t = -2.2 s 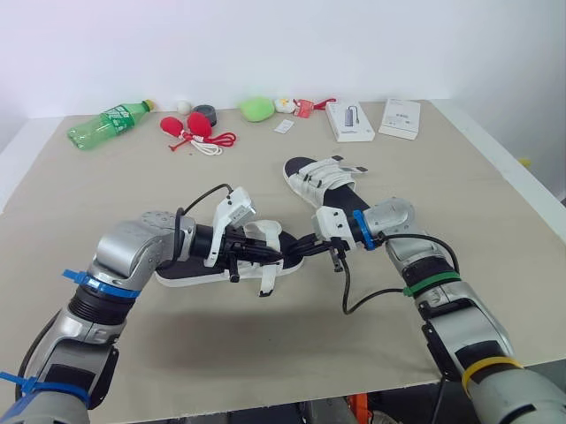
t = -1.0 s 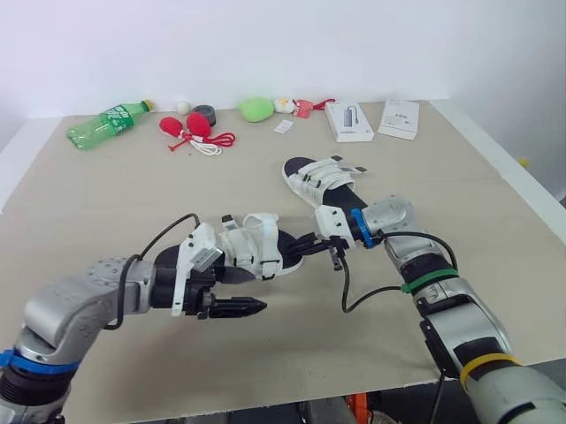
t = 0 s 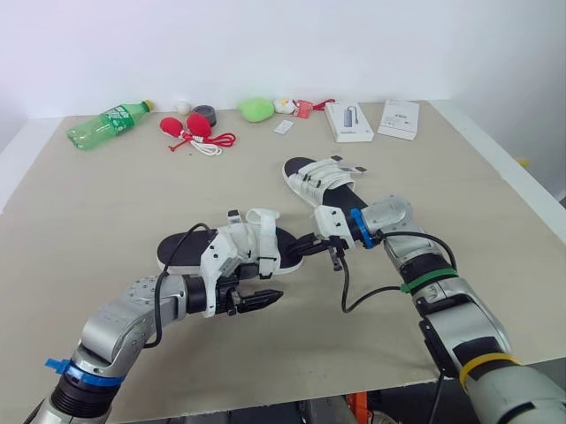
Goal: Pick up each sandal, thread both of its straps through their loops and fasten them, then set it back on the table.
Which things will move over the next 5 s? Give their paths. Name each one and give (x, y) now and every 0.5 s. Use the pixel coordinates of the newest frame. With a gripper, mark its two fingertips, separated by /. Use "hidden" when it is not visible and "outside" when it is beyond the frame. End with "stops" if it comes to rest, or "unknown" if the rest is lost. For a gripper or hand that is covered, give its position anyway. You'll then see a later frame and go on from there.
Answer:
left gripper: (283, 293)/(264, 269) (279, 310)/(270, 296) (276, 327)/(274, 318) (237, 353)/(243, 310) (242, 314)/(265, 268) (262, 313)/(289, 276) (282, 289)/(297, 268) (302, 256)/(301, 252) (285, 245)/(277, 235) (268, 235)/(254, 219) (272, 207)/(259, 190)

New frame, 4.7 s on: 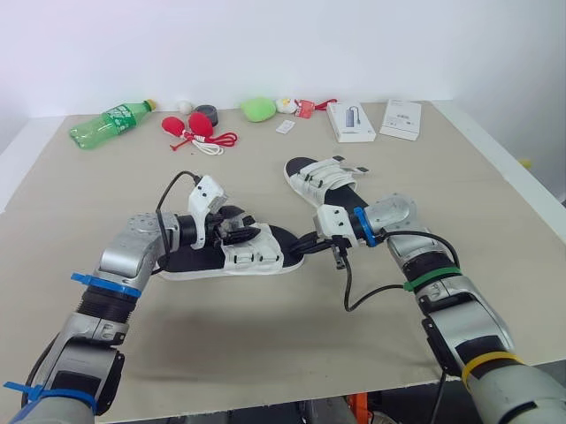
black sandal with white straps: (230, 251) (230, 251) (230, 251) (230, 251) (230, 251) (238, 242) (245, 237) (244, 235) (241, 231) (210, 201) (154, 213)
left gripper: (261, 231)/(245, 212) (279, 192)/(269, 176) (262, 219)/(257, 216) (238, 217)/(231, 204) (221, 244)/(214, 213) (226, 261)/(219, 218) (234, 245)/(226, 203) (241, 230)/(235, 201) (250, 216)/(248, 207) (208, 183)/(203, 176) (141, 183)/(134, 181)
right gripper: (289, 252)/(288, 247) (289, 251)/(288, 246) (290, 251)/(289, 246) (304, 230)/(303, 210) (319, 227)/(317, 194) (325, 238)/(322, 200) (327, 238)/(324, 200) (326, 238)/(325, 199) (325, 238)/(324, 197) (317, 232)/(317, 192) (304, 231)/(306, 193)

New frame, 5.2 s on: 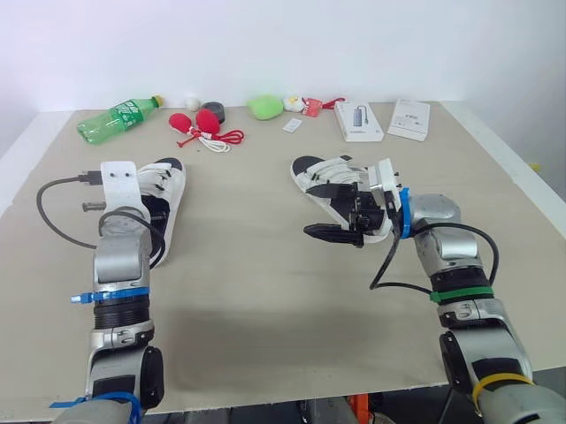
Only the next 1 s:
black sandal with white straps: (155, 211) (159, 214) (167, 209)
left gripper: (142, 181)/(135, 179) (152, 186)/(135, 180) (168, 232)/(128, 215)
right gripper: (303, 230)/(305, 191) (303, 229)/(305, 190) (313, 233)/(316, 196)

